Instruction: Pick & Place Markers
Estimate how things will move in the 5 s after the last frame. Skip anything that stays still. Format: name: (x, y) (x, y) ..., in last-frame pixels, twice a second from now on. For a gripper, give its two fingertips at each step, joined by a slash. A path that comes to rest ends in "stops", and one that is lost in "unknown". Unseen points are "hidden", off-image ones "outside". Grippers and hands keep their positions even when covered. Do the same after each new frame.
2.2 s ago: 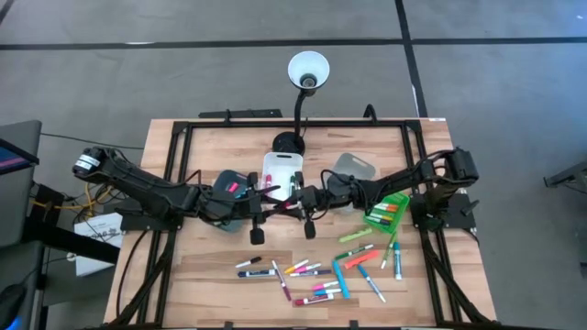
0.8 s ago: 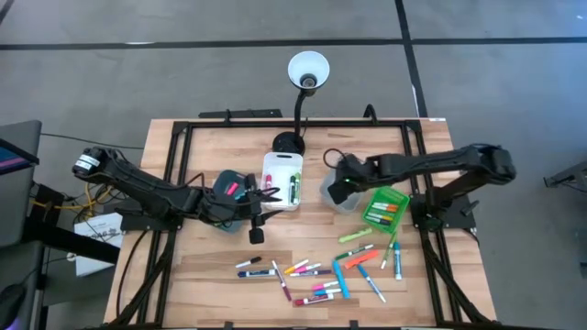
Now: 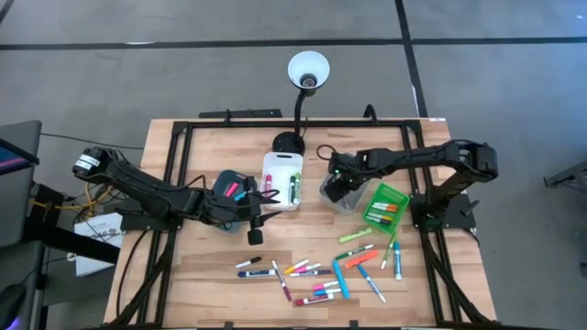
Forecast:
thick navy marker: (256, 273) (256, 273) (256, 273) (256, 273) (256, 273) (257, 272) (260, 248) (264, 176) (277, 178) stops
robot's left gripper: (281, 202)/(282, 211) (278, 232)/(276, 240) (259, 253)/(257, 261) (258, 263)/(257, 270) (253, 269)/(252, 276) (253, 269)/(253, 274) (262, 256)/(262, 260) (275, 177)/(277, 180) stops
robot's right gripper: (338, 189)/(343, 187) (319, 194)/(322, 190) (311, 213)/(313, 207) (307, 210)/(309, 204) stops

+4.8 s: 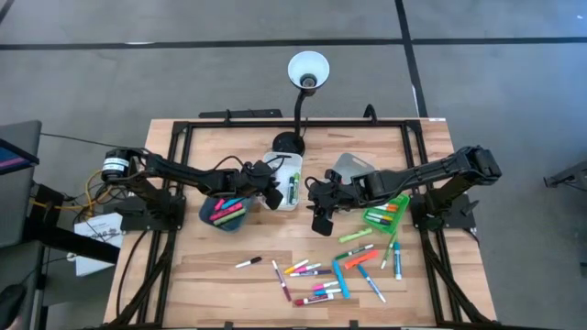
thin purple marker: (310, 273) (310, 273) (310, 273) (310, 273) (310, 273) (310, 273) (310, 273) (305, 266) (329, 210) (348, 170) hidden
robot's left gripper: (276, 179)/(280, 183) (280, 179)/(283, 184) (279, 194)/(280, 200) stops
robot's right gripper: (307, 207)/(309, 201) (307, 209)/(309, 202) (312, 231)/(313, 225) (320, 259)/(320, 253) (318, 281)/(317, 275) (318, 275)/(318, 268) (319, 274)/(319, 268) (313, 271)/(313, 268) (326, 200)/(327, 198) (351, 184)/(354, 183) (347, 190)/(350, 188)

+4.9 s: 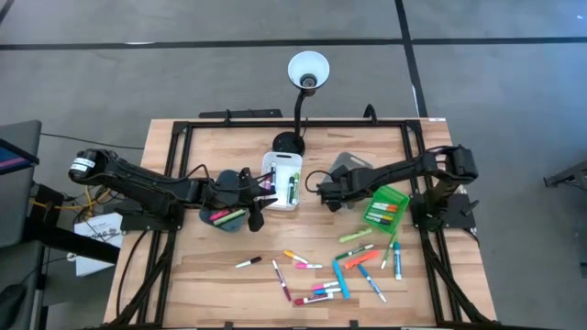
blue highlighter: (340, 279) (340, 279) (340, 279) (340, 279) (340, 279) (341, 279) (347, 278) (331, 248) (310, 224) (295, 215) (276, 210)
robot's left gripper: (276, 193)/(278, 198) (276, 193)/(278, 198) (276, 194)/(278, 199) (276, 193)/(278, 199) (276, 194)/(278, 199) (276, 194)/(278, 199) (276, 194)/(278, 199) (276, 194)/(278, 199) (281, 211)/(280, 218) (291, 206)/(290, 220) (291, 210)/(291, 214)
robot's right gripper: (347, 190)/(349, 188) (346, 193)/(353, 187) (331, 201)/(336, 193) (323, 244)/(326, 236) (334, 272)/(340, 266) (336, 270)/(341, 265) (338, 269)/(342, 266) (315, 256)/(317, 252) (296, 215)/(298, 210) (274, 211)/(275, 206) (271, 206)/(272, 201)

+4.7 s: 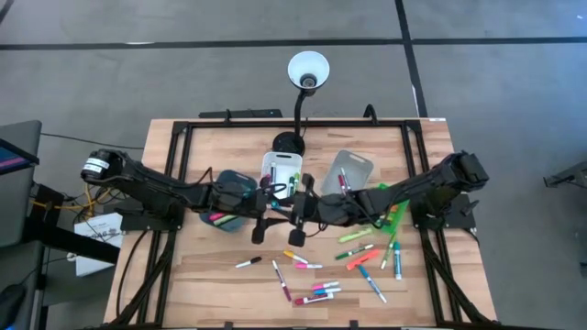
blue highlighter: (290, 212) (268, 208) (245, 205) (227, 203) stops
robot's left gripper: (291, 207)/(290, 220) (291, 211)/(290, 214) (268, 190)/(269, 193) (239, 185)/(241, 187) (236, 192)/(239, 195) (238, 185)/(242, 190) (255, 198)/(255, 204) (260, 202)/(260, 208) stops
robot's right gripper: (272, 208)/(273, 203) (272, 207)/(274, 200) (306, 210)/(308, 196) (308, 228)/(310, 215) (307, 232)/(310, 221) (307, 228)/(309, 219) (313, 253)/(313, 244) (357, 260)/(358, 252) (355, 269)/(355, 261) stops

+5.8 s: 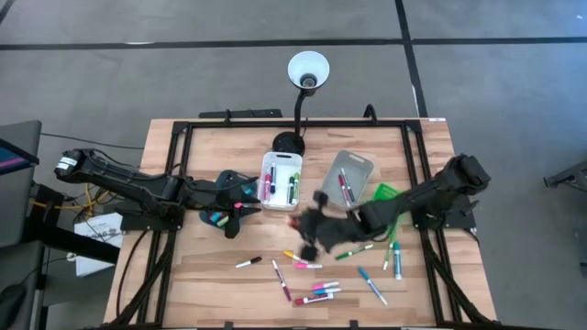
orange highlighter: (302, 225) (278, 210) (254, 195) hidden (236, 193) (237, 193) (237, 194) (237, 194) (237, 192) stops
robot's left gripper: (261, 202)/(262, 209) (261, 205)/(261, 211) (261, 211)/(261, 218) (261, 211)/(261, 218) (261, 211)/(261, 218) (256, 231)/(254, 238) (254, 258)/(253, 264) (242, 267)/(243, 272) (244, 260)/(245, 265) stops
robot's right gripper: (290, 224)/(291, 219) (264, 182)/(267, 178) (243, 175)/(244, 172) (230, 187)/(232, 184) (229, 190)/(232, 182) (258, 184)/(260, 175) (292, 204)/(292, 196) (297, 229)/(296, 221) (289, 218)/(288, 210) (287, 215)/(287, 207) (289, 223)/(288, 215)

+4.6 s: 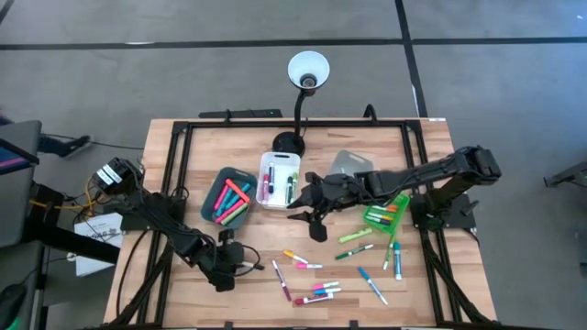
small black-capped marker: (251, 265) (255, 257) (257, 247) (259, 237) (262, 228) (270, 222) hidden hidden hidden hidden hidden
robot's left gripper: (244, 260)/(244, 266) (247, 257)/(247, 259) (254, 238)/(255, 240) (256, 234)/(257, 236) (257, 229)/(258, 231) (258, 221)/(260, 226) (258, 221)/(260, 226) (259, 225)/(260, 231) (259, 225)/(260, 230) (260, 220)/(261, 225) (260, 216)/(262, 221)
robot's right gripper: (288, 217)/(287, 209) (291, 225)/(290, 217) (275, 237)/(273, 227) (268, 237)/(266, 224) (266, 229)/(266, 226) (269, 225)/(269, 222) (310, 210)/(311, 207) (379, 203)/(381, 201) (386, 209)/(390, 208) stops

